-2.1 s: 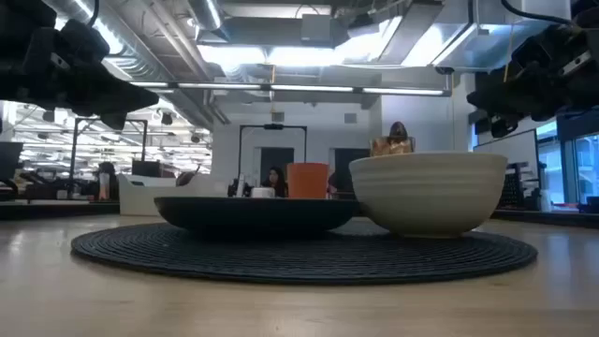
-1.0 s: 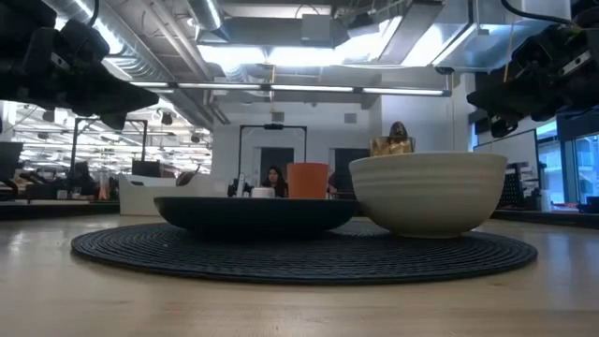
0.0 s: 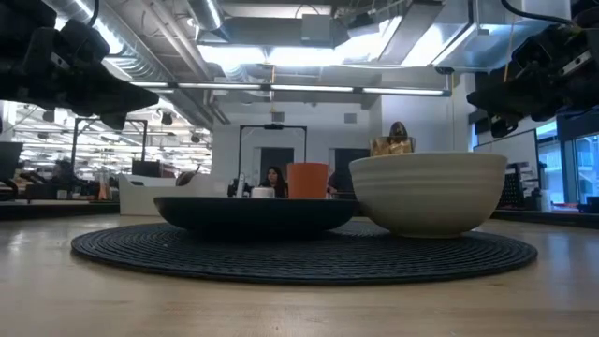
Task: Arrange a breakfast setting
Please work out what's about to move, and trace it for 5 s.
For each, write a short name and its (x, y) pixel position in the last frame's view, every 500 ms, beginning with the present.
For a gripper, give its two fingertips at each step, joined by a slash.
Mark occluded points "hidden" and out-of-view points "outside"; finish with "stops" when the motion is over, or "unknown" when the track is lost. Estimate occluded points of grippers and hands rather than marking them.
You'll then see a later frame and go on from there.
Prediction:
robot's left gripper: (157, 100)/(157, 100) (158, 100)/(158, 100) (157, 72)/(157, 72) (161, 41)/(161, 41) (199, 53)/(200, 45) (237, 17)/(241, 6) (258, 9)/outside (267, 23)/(265, 9) (279, 42)/(279, 29) (279, 58)/(283, 48) (280, 57)/(284, 47)
robot's right gripper: (466, 101)/(466, 101) (458, 88)/(458, 88) (457, 72)/(457, 72) (461, 78)/(461, 78) (446, 90)/(449, 109) (431, 53)/(439, 69) (465, 44)/(482, 53) outside outside outside outside

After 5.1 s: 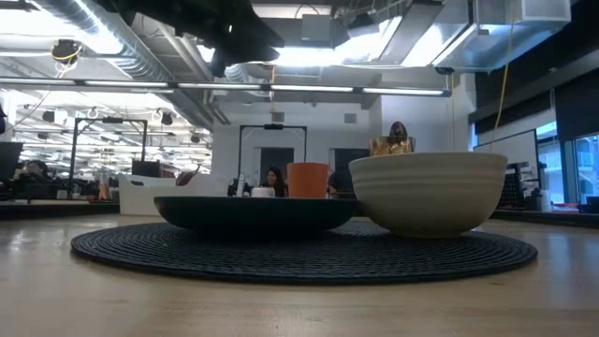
Panda Puffs cereal box: hidden hidden hidden hidden hidden hidden (563, 89) (557, 91) (573, 104) (577, 114) (577, 123)
robot's left gripper: (281, 56)/(284, 45) (281, 53)/(284, 42) (280, 55)/(283, 43) (280, 54)/(283, 44) (280, 55)/(283, 45) (289, 23)/(291, 15) (294, 3)/outside (348, 12)/outside (422, 13)/outside (473, 39)/outside (565, 56)/outside

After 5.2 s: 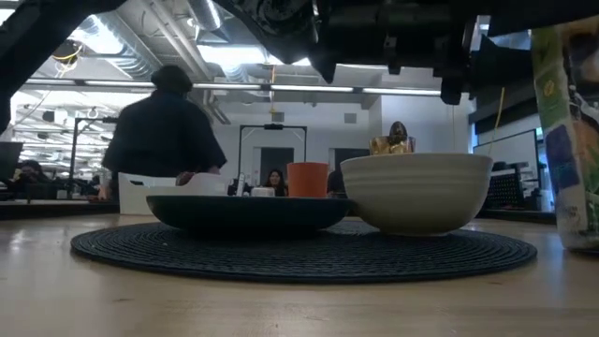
Panda Puffs cereal box: (577, 126) (575, 95) (573, 64) (523, 54) (440, 58) (357, 63) (333, 60) (330, 64) (331, 73) (333, 82) (333, 88)
robot's left gripper: (568, 54)/outside (571, 63)/(586, 47) (588, 3)/(588, 3) outside (355, 13)/(355, 12) (310, 21)/(310, 20) (299, 18)/(299, 18) (291, 48)/(290, 48) (302, 52)/(302, 52) (309, 48)/(308, 48) (308, 46)/(308, 46)
robot's right gripper: outside outside outside outside outside outside (569, 59)/(569, 59) (571, 65)/(571, 65) (570, 65)/(570, 65) (580, 67)/(580, 67) (577, 66)/(577, 66)

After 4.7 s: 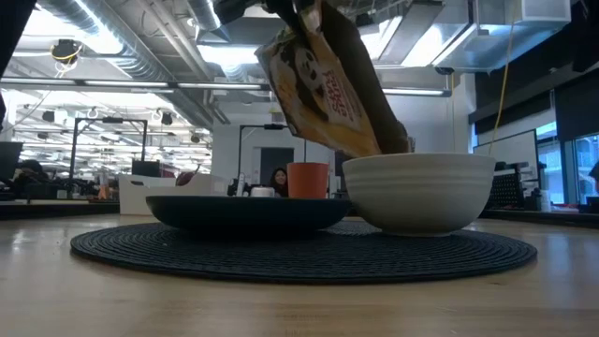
Panda Puffs cereal box: (333, 86) (332, 89) (332, 84) (343, 77) (345, 78) (346, 80) stops
robot's left gripper: (309, 47)/(308, 47) (308, 45)/(308, 46) (311, 38)/(311, 39) (317, 32)/(317, 32) (319, 34)/(318, 34) (318, 34)/(318, 34) (318, 38)/(318, 38) stops
robot's right gripper: (579, 67)/(579, 67) (576, 66)/(576, 66) (576, 68)/(576, 68) (574, 67)/(574, 67) (569, 65)/(569, 65) (556, 61)/(556, 61) (546, 58)/(546, 58) (535, 53)/(535, 53) stops

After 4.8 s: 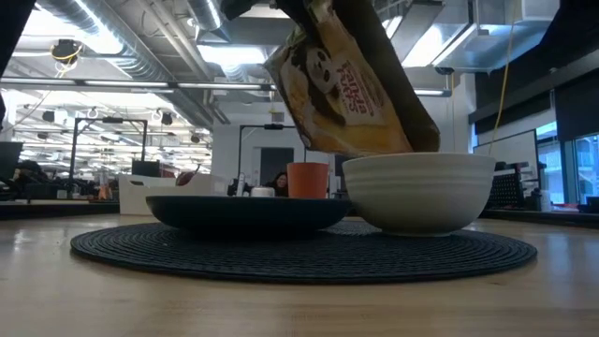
Panda Puffs cereal box: (351, 83) (346, 79) (352, 75) (343, 82) (326, 89) (316, 82) (322, 60) (328, 38) (337, 17) (412, 6) hidden
robot's left gripper: (320, 45)/(320, 45) (318, 36)/(318, 36) (322, 32)/(322, 32) (310, 41)/(310, 42) (293, 53)/(293, 53) (282, 39)/(282, 39) (276, 22)/(276, 22) outside outside outside outside
robot's right gripper: (536, 54)/(536, 54) (534, 53)/(534, 53) (537, 54)/(537, 54) (539, 55)/(539, 55) (540, 56)/(540, 56) (535, 54)/(535, 54) (491, 1)/(491, 1) outside outside outside outside

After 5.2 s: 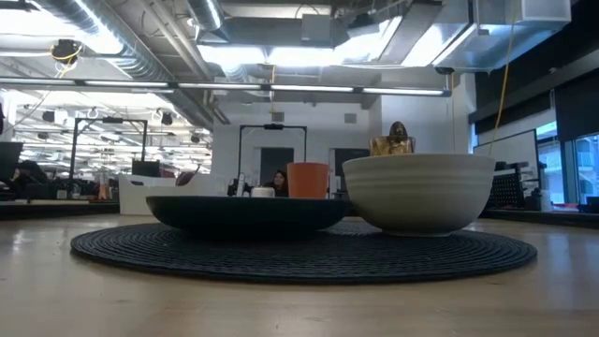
Panda Puffs cereal box: hidden (388, 6) (384, 15) (374, 24) (371, 37) (377, 42) (365, 45) (349, 48) (348, 38) (385, 23) (436, 30)
robot's left gripper: outside outside outside outside (321, 6)/(321, 6) outside outside outside outside outside outside

